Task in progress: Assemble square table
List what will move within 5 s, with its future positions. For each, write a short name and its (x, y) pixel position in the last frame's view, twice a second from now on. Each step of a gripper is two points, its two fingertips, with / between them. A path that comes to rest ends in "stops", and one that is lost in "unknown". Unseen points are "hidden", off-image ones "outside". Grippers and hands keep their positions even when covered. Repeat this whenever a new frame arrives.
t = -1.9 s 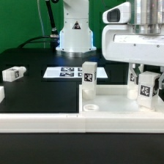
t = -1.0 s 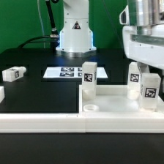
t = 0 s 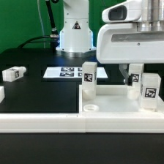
gripper: (133, 85)/outside (142, 84)/(157, 86) (146, 84)/(154, 87) (148, 83)/(154, 87) (141, 81)/outside (133, 85)/outside (137, 87)/(159, 87) (141, 86)/(154, 88) (144, 85)/(149, 89) (143, 83)/(159, 90) (137, 84)/outside

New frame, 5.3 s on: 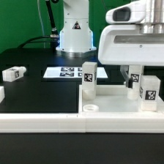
white table leg: (149, 95) (149, 95) (148, 95) (148, 96) (149, 96) (149, 96) (149, 96) (149, 95) (147, 94) (146, 94) (145, 95)
white square tabletop: (119, 101) (119, 101) (119, 101) (119, 101) (119, 101) (119, 101) (119, 101) (119, 101) (118, 100) (117, 98) (116, 100)
white table leg: (89, 80) (89, 80) (89, 80) (89, 80) (89, 80) (89, 80) (89, 80) (89, 80) (88, 78) (87, 77) (89, 79)
white table leg: (135, 80) (135, 80) (135, 80) (135, 80) (135, 80) (135, 80) (135, 80) (135, 80) (134, 78) (134, 76) (135, 80)
gripper: (133, 87)/outside (140, 87)/(163, 88) (142, 87)/(156, 89) (146, 86)/(150, 90) (145, 84)/(159, 90) (139, 85)/outside (134, 92)/outside (142, 92)/(157, 92) (147, 85)/(157, 89) (147, 89)/(148, 95) (147, 89)/(147, 95)

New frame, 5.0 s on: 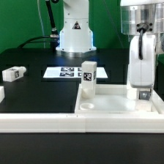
gripper: (147, 89)/(147, 95) (141, 61)/(145, 69) (141, 63)/(145, 71) (100, 47)/(109, 48) (84, 42)/(102, 40) (46, 53)/(69, 51) (26, 58)/(49, 56) (6, 60)/(26, 58) (3, 59)/(22, 57) outside/(15, 62) (1, 69)/(18, 70)

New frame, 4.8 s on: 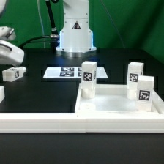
white table leg: (14, 74) (14, 74) (16, 74) (16, 74) (18, 66) (26, 54) (39, 51) (50, 49) (61, 54) (74, 56) (92, 72)
gripper: outside/(16, 66) (3, 72)/(19, 73) (7, 73)/(16, 74) (8, 73)/(15, 74) (10, 67)/(18, 67) (11, 56)/(19, 55) (41, 41)/(53, 41) (39, 42)/(51, 42) (66, 40)/(80, 40) (69, 44)/(83, 44) (90, 62)/(104, 62)

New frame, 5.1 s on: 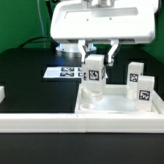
white table leg: (96, 76) (85, 80) (88, 82) (91, 83) (92, 86) (87, 88) (86, 90) stops
white square tabletop: (116, 100) (116, 100) (117, 100) (118, 100) (118, 100) (115, 99) (112, 99) stops
white table leg: (89, 79) (89, 79) (89, 79) (89, 79) (89, 79) (88, 79) (84, 79) stops
white table leg: (135, 80) (135, 80) (134, 79) (134, 79) (134, 79) (133, 79) (128, 79) stops
gripper: (89, 65)/(104, 66) (80, 68)/(94, 69) (87, 72)/(101, 73) (87, 71)/(101, 72) (87, 72)/(102, 74) (83, 77)/(97, 78) (82, 78)/(97, 80) (74, 77)/(105, 81) (73, 78)/(104, 81) (67, 69)/(98, 72) (75, 68)/(106, 74)

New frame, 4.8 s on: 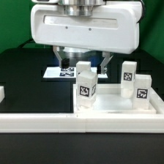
white table leg: (142, 93) (142, 93) (143, 94) (144, 94) (147, 95) (149, 95) stops
white table leg: (87, 91) (87, 91) (87, 91) (87, 91) (89, 91) (91, 91) stops
white square tabletop: (112, 99) (112, 99) (113, 99) (114, 100) (117, 101) (119, 101) stops
white table leg: (84, 79) (84, 79) (84, 79) (86, 79) (88, 79) (90, 80) stops
white table leg: (128, 79) (128, 79) (129, 79) (131, 79) (134, 80) (135, 80) stops
gripper: (68, 68)/(99, 73) (74, 69)/(105, 75) (73, 81)/(103, 88) (81, 83)/(93, 87) (82, 81)/(86, 84) (86, 81)/(84, 84) (84, 80)/(98, 87) (79, 80)/(102, 86) (73, 80)/(101, 82) (81, 84)/(111, 86) (78, 83)/(108, 84)

